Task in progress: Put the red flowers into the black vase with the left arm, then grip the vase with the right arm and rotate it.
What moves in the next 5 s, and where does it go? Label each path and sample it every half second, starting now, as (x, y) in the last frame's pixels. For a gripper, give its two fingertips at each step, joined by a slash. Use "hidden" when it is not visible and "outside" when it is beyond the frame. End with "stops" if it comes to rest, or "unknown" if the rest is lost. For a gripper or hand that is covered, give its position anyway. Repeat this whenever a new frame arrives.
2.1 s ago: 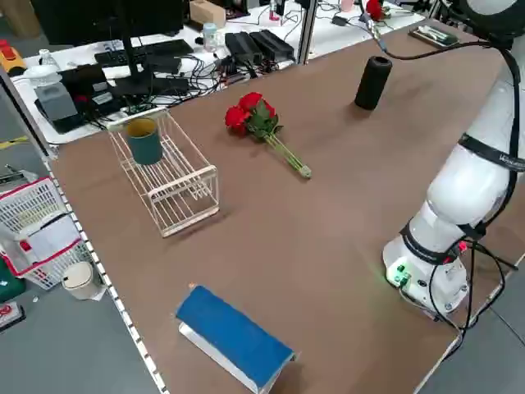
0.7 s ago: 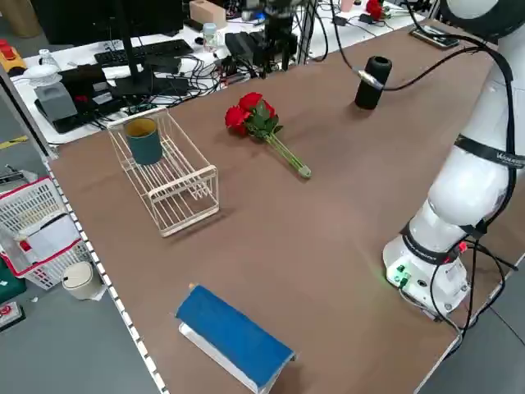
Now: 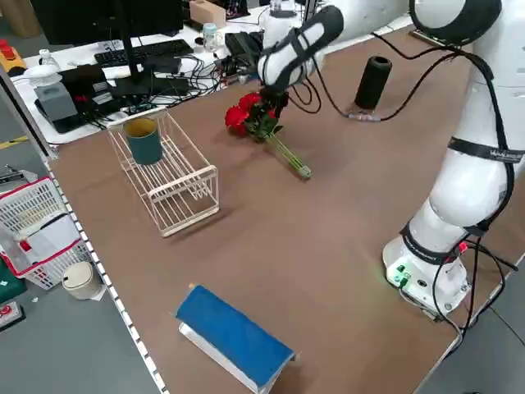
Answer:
red rose bouquet: (261, 126) (261, 126) (259, 128) (258, 129) (256, 123) (254, 105) (265, 57) (276, 8) (311, 10) (346, 12) (371, 16)
left gripper: (258, 126)/(277, 117) (260, 143)/(279, 132) (263, 146)/(276, 138) (266, 148)/(274, 143) (268, 143)/(273, 139) (269, 124)/(273, 120) (278, 75)/(282, 71) (286, 25)/(290, 21) outside outside outside

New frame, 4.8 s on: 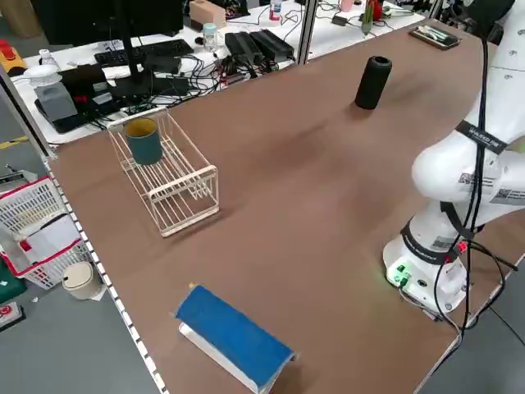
red rose bouquet: (367, 13) (377, 20) (385, 21) (389, 22) (391, 22) (392, 23) (388, 28) (383, 34) stops
left gripper: outside outside (391, 7)/(393, 2) (390, 13)/(392, 8) (387, 23)/(390, 18) (385, 33)/(388, 28) (383, 43)/(385, 38) (380, 52)/(383, 48) (382, 59)/(385, 51) (390, 60)/(393, 45) outside

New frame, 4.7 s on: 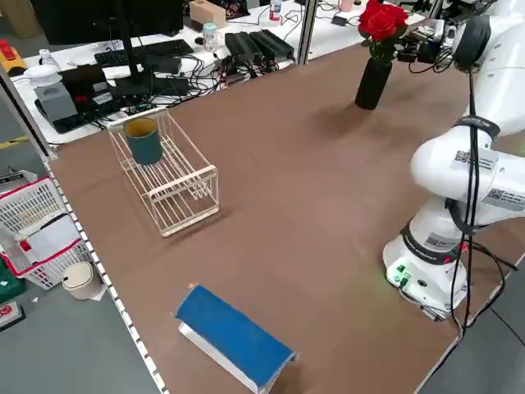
red rose bouquet: (381, 38) (381, 38) (381, 38) (381, 38) (382, 38) (383, 39) (384, 39) (386, 38) (389, 36) (397, 37) (405, 39)
black vase: (373, 83) (373, 83) (373, 83) (373, 83) (373, 83) (373, 83) (373, 83) (374, 83) (375, 84) (378, 80) (383, 76)

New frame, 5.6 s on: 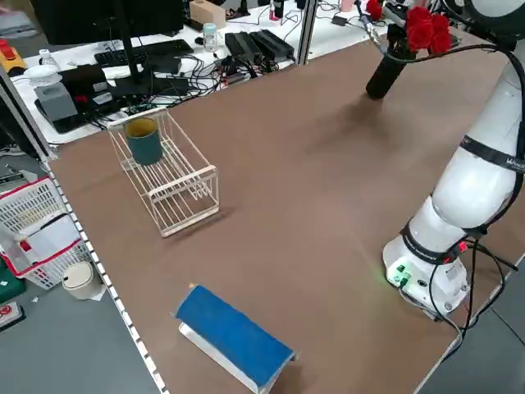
red rose bouquet: (416, 41) (415, 43) (414, 44) (410, 42) (407, 41) (406, 40) (401, 36) (396, 32) stops

